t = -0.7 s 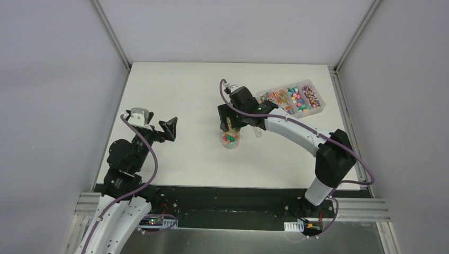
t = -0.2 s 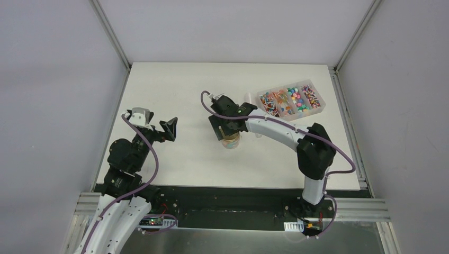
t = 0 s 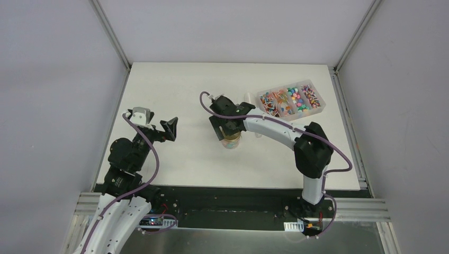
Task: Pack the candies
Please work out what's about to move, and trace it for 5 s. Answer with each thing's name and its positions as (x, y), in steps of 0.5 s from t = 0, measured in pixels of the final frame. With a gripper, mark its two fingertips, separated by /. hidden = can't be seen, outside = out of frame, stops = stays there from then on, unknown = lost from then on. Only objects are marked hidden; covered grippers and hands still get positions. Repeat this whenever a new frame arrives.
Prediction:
robot's left gripper: (153, 111)/(176, 116) (154, 111)/(177, 116) (155, 111)/(178, 116) (167, 115)/(187, 115) (197, 123)/(208, 122) (212, 132)/(220, 131) (215, 133)/(222, 132) (220, 135)/(225, 135) (222, 136)/(226, 135) (222, 137)/(228, 135) (223, 142)/(227, 141)
robot's right gripper: (223, 135)/(239, 127) (223, 137)/(239, 129) (221, 135)/(239, 126) (227, 120)/(246, 114) (240, 128)/(247, 126) (237, 133)/(241, 132) (237, 134)/(240, 133) (237, 134)/(239, 134) (237, 135)/(240, 135) (237, 130)/(243, 130) (236, 141)/(236, 141)

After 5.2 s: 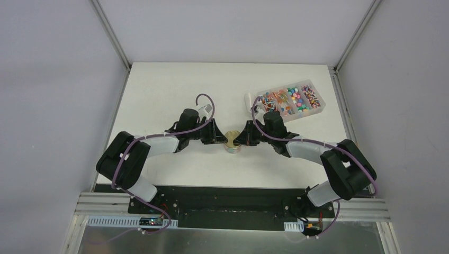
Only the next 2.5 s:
robot's left gripper: (224, 141)/(227, 140) (223, 133)/(228, 132) (226, 138)/(228, 138) (212, 112)/(224, 115) (191, 102)/(210, 108) (189, 110)/(207, 115)
robot's right gripper: (234, 141)/(234, 141) (235, 135)/(236, 135) (238, 143)/(238, 143) (242, 129)/(253, 127) (264, 118)/(284, 115) (271, 120)/(291, 118)

